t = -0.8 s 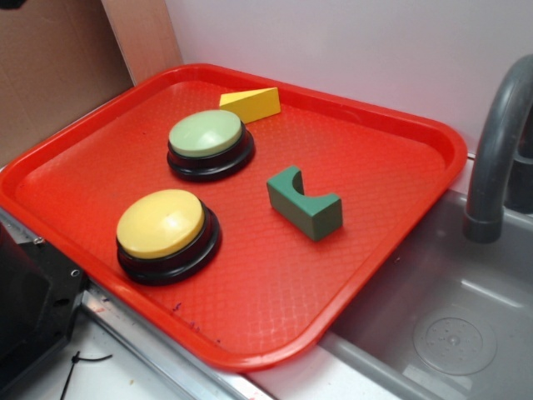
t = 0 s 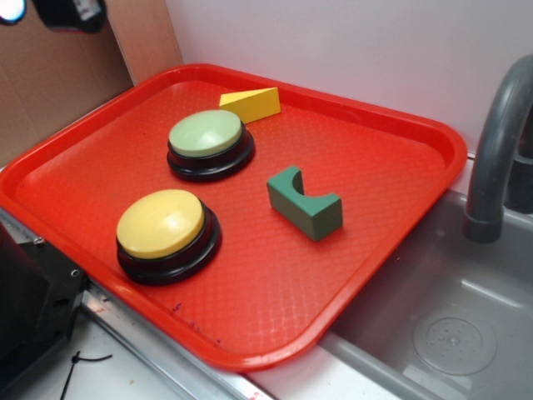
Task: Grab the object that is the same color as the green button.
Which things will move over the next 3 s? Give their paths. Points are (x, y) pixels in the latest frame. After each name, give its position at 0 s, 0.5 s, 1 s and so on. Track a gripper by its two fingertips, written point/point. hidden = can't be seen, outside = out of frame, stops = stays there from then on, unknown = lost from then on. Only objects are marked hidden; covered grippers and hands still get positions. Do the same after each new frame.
green arch block: (304, 203) (304, 203) (304, 203) (304, 203) (304, 203) (298, 186) (254, 116)
robot's right gripper: (16, 15)/(80, 18) (110, 72)/(188, 59) (200, 140)/(278, 116) (251, 193)/(325, 175) (260, 204)/(321, 191) (269, 204)/(314, 196) (227, 130)/(272, 129)

